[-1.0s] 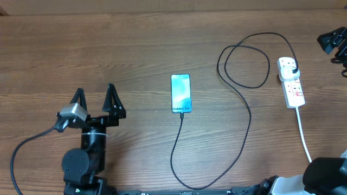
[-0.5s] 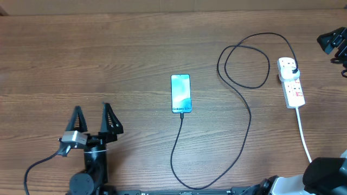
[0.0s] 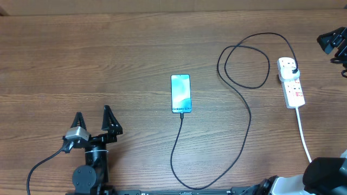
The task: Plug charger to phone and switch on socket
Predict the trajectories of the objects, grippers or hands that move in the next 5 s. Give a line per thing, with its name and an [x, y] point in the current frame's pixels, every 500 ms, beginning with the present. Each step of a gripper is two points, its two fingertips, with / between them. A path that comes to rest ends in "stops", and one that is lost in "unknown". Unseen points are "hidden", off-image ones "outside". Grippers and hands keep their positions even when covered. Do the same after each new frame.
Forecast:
robot's left gripper: [80, 113]/[106, 106] [90, 117]/[117, 112] [95, 115]/[123, 114] [96, 115]/[124, 114] [96, 115]/[124, 114] [90, 116]/[118, 113] stops
robot's right gripper: [320, 40]/[342, 57] [320, 40]/[342, 57] [320, 40]/[342, 57] [320, 40]/[342, 57] [320, 40]/[342, 57] [320, 40]/[342, 57] [320, 40]/[342, 57] [320, 40]/[342, 57] [305, 30]/[332, 41] [265, 74]/[295, 74] [252, 103]/[280, 102]

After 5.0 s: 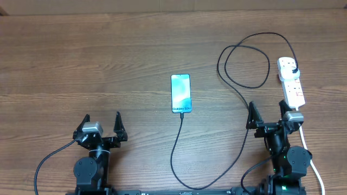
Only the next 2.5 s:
robot's right gripper: [252, 103]/[280, 102] [252, 109]/[279, 108] stops

